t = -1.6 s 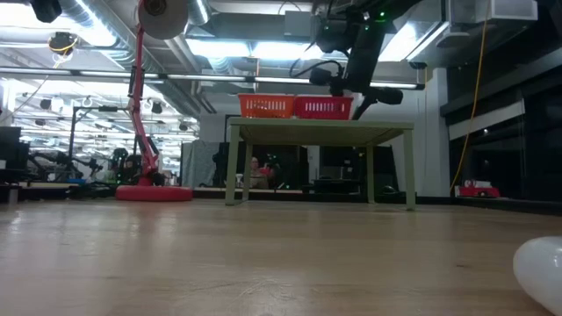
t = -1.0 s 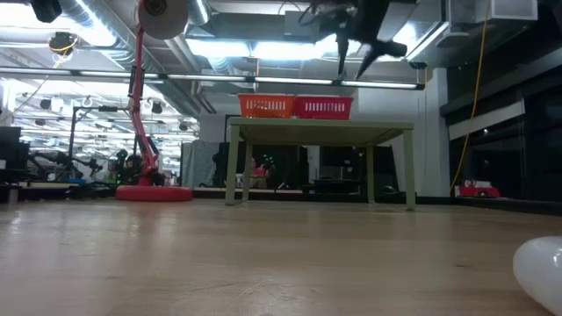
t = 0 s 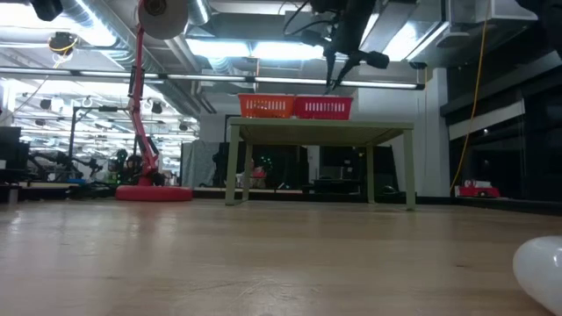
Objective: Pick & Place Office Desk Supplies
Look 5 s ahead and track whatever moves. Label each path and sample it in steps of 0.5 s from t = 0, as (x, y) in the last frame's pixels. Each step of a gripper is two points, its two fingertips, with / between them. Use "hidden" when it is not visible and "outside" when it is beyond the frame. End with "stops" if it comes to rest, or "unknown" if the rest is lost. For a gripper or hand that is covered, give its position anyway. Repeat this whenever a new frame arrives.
robot's right gripper: (328, 95)/(335, 97) (327, 94)/(331, 96) (314, 88)/(339, 99) (351, 70)/(380, 76) (446, 20)/(515, 23) outside outside outside outside outside outside

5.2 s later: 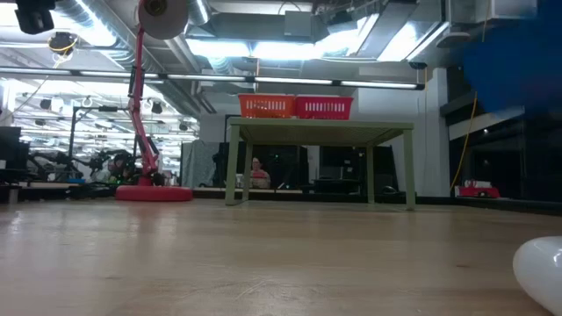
blue plastic basket: (523, 63) (460, 43) (397, 24) (373, 39) (377, 78) (382, 104) (386, 106) (382, 107) (381, 106) (378, 107) (375, 107)
robot's right gripper: outside outside (383, 11)/(384, 11) (404, 66)/(404, 66) (387, 110)/(388, 110) (399, 119)/(399, 119) (406, 126)/(406, 126) (396, 129)/(396, 129) (395, 128)/(395, 128) (393, 128)/(393, 128) (391, 133)/(391, 133)

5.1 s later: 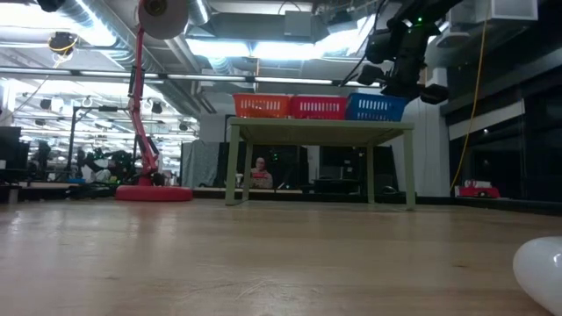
robot's left gripper: outside outside outside outside outside outside outside outside (143, 68)/(145, 55) (153, 107)/(157, 96) (155, 107)/(157, 95)
robot's right gripper: (391, 133)/(392, 133) (390, 131)/(395, 133) (371, 96)/(383, 102) (353, 68)/(363, 76) outside outside outside outside outside outside outside/(508, 1)

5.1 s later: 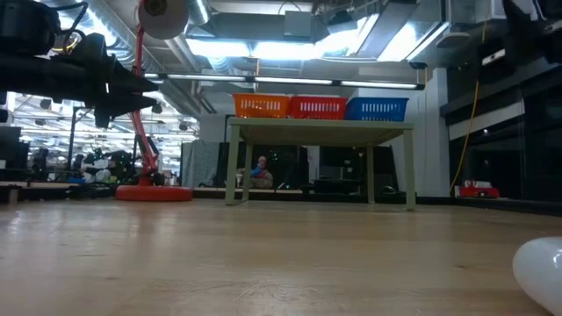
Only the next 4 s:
robot's right gripper: outside/(501, 17) (472, 48)/(455, 63) (458, 60)/(446, 74) stops

